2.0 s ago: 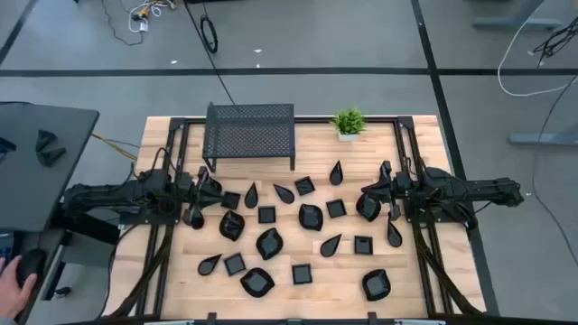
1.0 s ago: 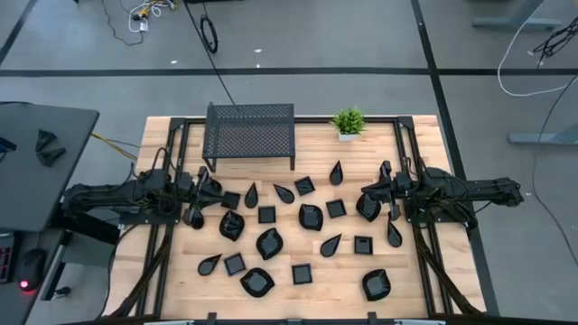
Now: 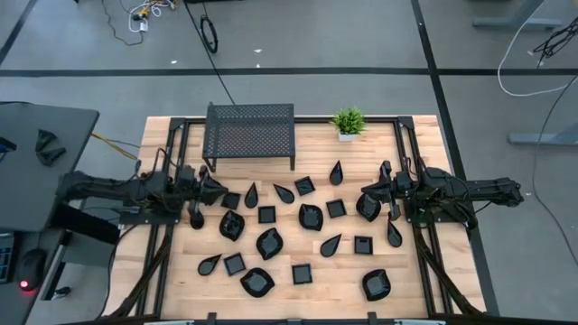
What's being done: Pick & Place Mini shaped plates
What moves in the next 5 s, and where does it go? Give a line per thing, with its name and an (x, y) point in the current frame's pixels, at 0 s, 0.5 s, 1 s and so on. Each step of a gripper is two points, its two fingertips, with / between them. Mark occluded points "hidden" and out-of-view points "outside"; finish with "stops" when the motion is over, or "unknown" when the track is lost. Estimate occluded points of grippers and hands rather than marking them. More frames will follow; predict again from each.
black teardrop dish: (252, 196) (252, 196) (252, 196) (252, 196) (252, 196) (254, 195) (257, 185) (243, 154) (224, 127) (221, 127) (217, 128)
robot's left gripper: (229, 191)/(229, 191) (245, 192)/(245, 193) (248, 191)/(253, 194) (246, 191)/(251, 194) (246, 192)/(248, 194) (248, 192)/(248, 193) (262, 190)/(262, 190) (236, 143)/(236, 143) (217, 120)/(218, 121) (218, 126)/(219, 126) (212, 125)/(214, 126)

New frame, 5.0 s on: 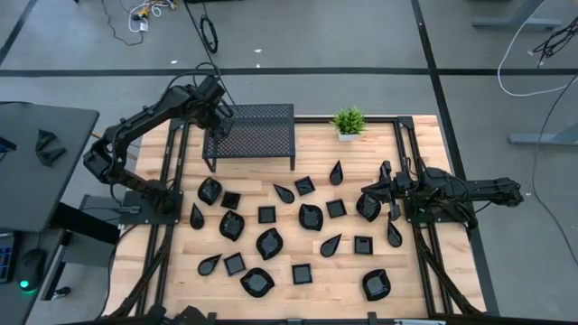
black leaf-shaped dish: (311, 217) (311, 217) (311, 217) (311, 217) (311, 217) (311, 217) (311, 217) (311, 217) (310, 216) (304, 209) (284, 180)
robot's left gripper: (212, 125)/(214, 126) (207, 121)/(212, 124) (235, 145)/(239, 149) (266, 201)/(267, 208) (279, 207)/(281, 213) (277, 199)/(279, 205) (271, 202)/(273, 209) (260, 208)/(262, 214) (260, 205)/(262, 211) (260, 205)/(262, 211) (250, 208)/(252, 214)
robot's right gripper: (361, 191)/(361, 190) (361, 191)/(361, 190) (361, 191)/(361, 190) (361, 191)/(361, 190) (371, 172)/(371, 171) (355, 188)/(355, 188) (321, 219)/(320, 213) (326, 227)/(320, 222) (323, 222)/(319, 220) (317, 222)/(317, 222) (287, 179)/(286, 179)

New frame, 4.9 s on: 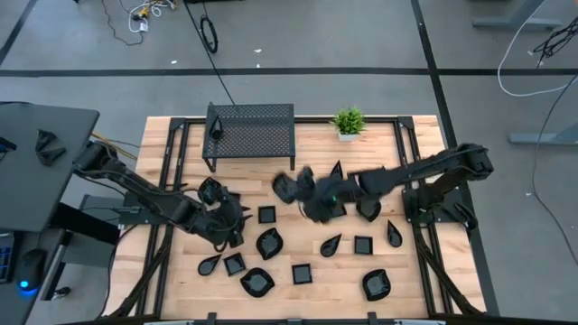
black leaf-shaped dish: (285, 188) (280, 149) (277, 127) stops
robot's left gripper: (250, 209)/(252, 216) (250, 204)/(252, 210) (250, 203)/(253, 209) (250, 203)/(253, 209) (250, 203)/(253, 209) (250, 203)/(253, 209) (246, 213)/(247, 220) (251, 215)/(253, 222) (263, 216)/(264, 222) (268, 221)/(268, 227) (268, 222)/(268, 223)
robot's right gripper: (292, 195)/(292, 195) (280, 138)/(280, 138) (282, 139)/(282, 138) (283, 140)/(283, 139) (285, 139)/(284, 134) (289, 136)/(288, 132) (292, 146)/(292, 141) (310, 218)/(309, 213) (309, 232)/(309, 227) (306, 229)/(306, 224) (305, 229)/(305, 224)

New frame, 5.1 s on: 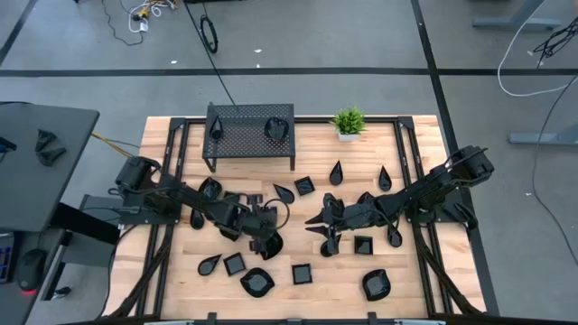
black square dish: (266, 215) (254, 192) (243, 170) (244, 144) (245, 132) stops
robot's left gripper: (269, 223)/(269, 224) (261, 195)/(261, 196) (246, 148)/(246, 148) (249, 138)/(249, 138) (247, 135)/(247, 136) (245, 132)/(245, 134) (243, 129)/(244, 133) (253, 145)/(254, 149) (270, 209)/(270, 210) (270, 215)/(270, 216) (271, 207)/(271, 208)
robot's right gripper: (305, 229)/(305, 224) (305, 229)/(305, 224) (304, 228)/(304, 222) (304, 227)/(304, 222) (303, 227)/(303, 222) (303, 227)/(303, 222) (303, 227)/(303, 222) (301, 226)/(301, 221) (318, 212)/(318, 207) (344, 189)/(348, 184) (342, 171)/(350, 167)

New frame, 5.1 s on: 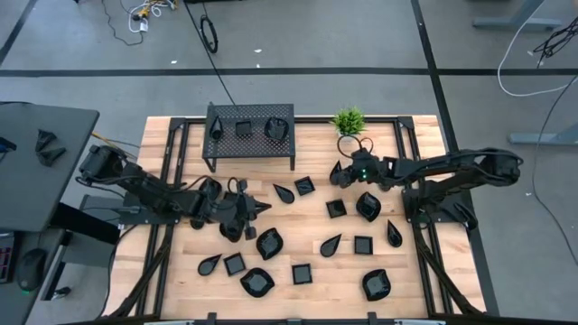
black teardrop dish: (336, 174) (337, 174) (325, 176) (310, 179) (302, 182) (301, 185) (287, 175) (264, 158) (241, 142) (231, 139) (222, 136)
robot's left gripper: (271, 206)/(271, 207) (272, 206)/(272, 207) (275, 214)/(275, 215) (287, 194)/(289, 202) (295, 179)/(301, 189) (297, 183)/(298, 185) (297, 183)/(297, 183) (283, 177)/(283, 177) (236, 137)/(236, 138) (211, 128)/(211, 128) (211, 128)/(211, 129)
robot's right gripper: (340, 171)/(348, 167) (339, 173)/(344, 170) (332, 173)/(333, 173) (314, 177)/(314, 176) (306, 180)/(306, 180) (307, 180)/(307, 180) (303, 182)/(308, 178) (312, 194)/(318, 188) (309, 201)/(314, 195) (305, 201)/(309, 195) (305, 201)/(309, 195)

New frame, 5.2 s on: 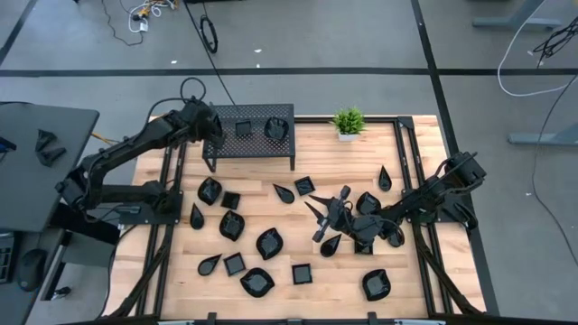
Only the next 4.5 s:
robot's left gripper: (212, 128)/(212, 128) (212, 127)/(213, 127) (207, 118)/(213, 122) (229, 147)/(231, 149) (247, 212)/(247, 215) (225, 202)/(226, 206) (226, 204)/(225, 210) (227, 207)/(227, 209) (228, 206)/(228, 207) (233, 204)/(233, 204)

